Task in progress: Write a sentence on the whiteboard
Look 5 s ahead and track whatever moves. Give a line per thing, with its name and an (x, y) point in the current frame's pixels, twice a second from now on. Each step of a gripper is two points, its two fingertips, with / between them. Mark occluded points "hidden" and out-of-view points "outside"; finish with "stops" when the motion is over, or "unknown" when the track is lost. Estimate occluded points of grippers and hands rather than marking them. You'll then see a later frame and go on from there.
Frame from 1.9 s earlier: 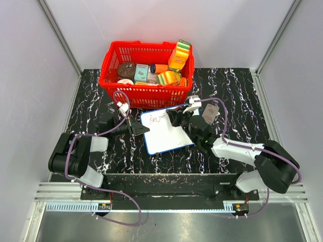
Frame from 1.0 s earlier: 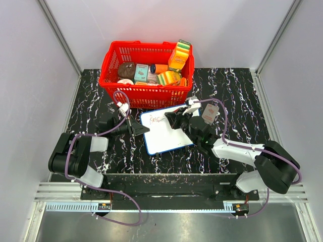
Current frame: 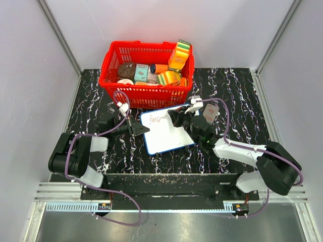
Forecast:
robot's right gripper: (170, 110)/(171, 110) (170, 110)/(170, 110) (169, 113)/(170, 113) (169, 115)/(170, 115) (168, 117)/(168, 117) (171, 112)/(171, 112) (173, 105)/(173, 105) (172, 106)/(172, 106) (171, 105)/(172, 105) (171, 107)/(172, 107) (172, 110)/(172, 110)

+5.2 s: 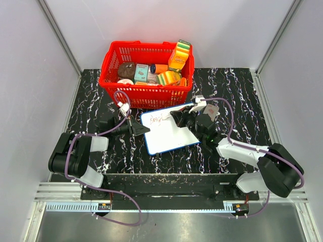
red and white marker pen: (175, 112) (175, 113) (175, 111) (175, 110) (176, 110) (178, 112) (179, 111) (179, 109) (179, 109) (179, 109) (181, 109)
robot's right gripper: (173, 111)/(173, 111) (173, 112)/(173, 112) (173, 110)/(173, 110) (172, 108)/(173, 108) (174, 108)/(174, 108) (175, 111)/(176, 111) (178, 109)/(178, 109) (177, 108)/(177, 108) (176, 108)/(177, 108) (178, 108)/(178, 108) (180, 107)/(180, 107)

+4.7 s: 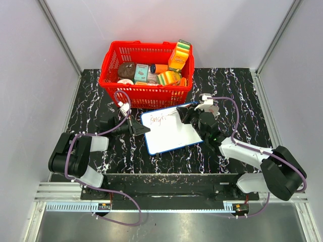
red and white marker pen: (181, 109) (182, 108) (181, 108) (180, 109) (180, 109) (181, 111) (182, 113) (184, 113) (188, 110) (191, 109) (195, 107)
robot's right gripper: (179, 107)/(180, 107) (180, 106)/(180, 106) (179, 106)/(179, 106) (178, 106)/(179, 106) (178, 108)/(178, 108) (179, 110)/(179, 110) (180, 112)/(180, 112) (181, 112)/(182, 112) (188, 106)/(188, 105) (189, 108)/(190, 108) (193, 104)/(194, 104)

